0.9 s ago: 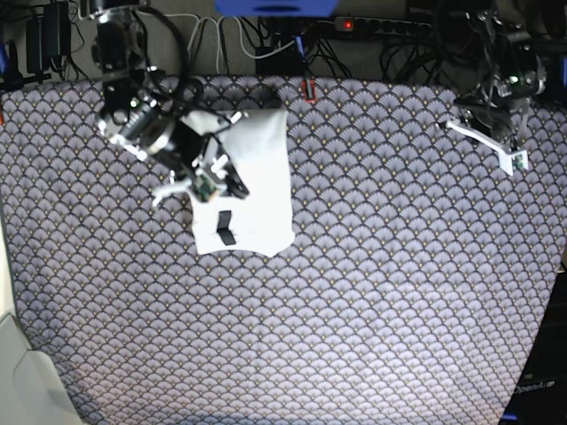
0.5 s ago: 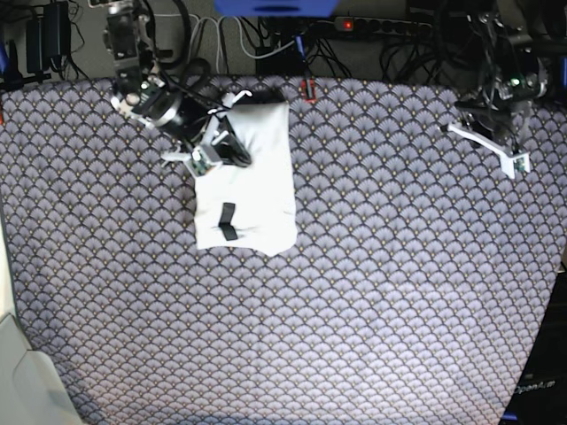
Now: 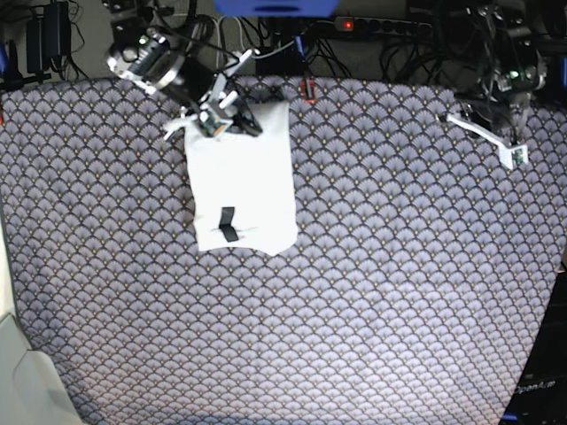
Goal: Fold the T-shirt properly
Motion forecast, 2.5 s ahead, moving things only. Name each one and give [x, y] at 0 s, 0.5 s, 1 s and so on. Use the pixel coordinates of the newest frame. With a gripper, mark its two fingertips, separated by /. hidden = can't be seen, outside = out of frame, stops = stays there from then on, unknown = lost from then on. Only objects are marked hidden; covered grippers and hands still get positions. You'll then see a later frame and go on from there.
robot's left gripper: [470, 134]/[470, 134] [471, 100]/[470, 100] [414, 23]/[413, 23] [400, 11]/[400, 11] [392, 13]/[392, 13] [399, 23]/[399, 23]
robot's right gripper: [261, 131]/[260, 132] [264, 110]/[263, 111] [189, 38]/[187, 39] [152, 11]/[151, 11] outside [150, 4]/[148, 4]

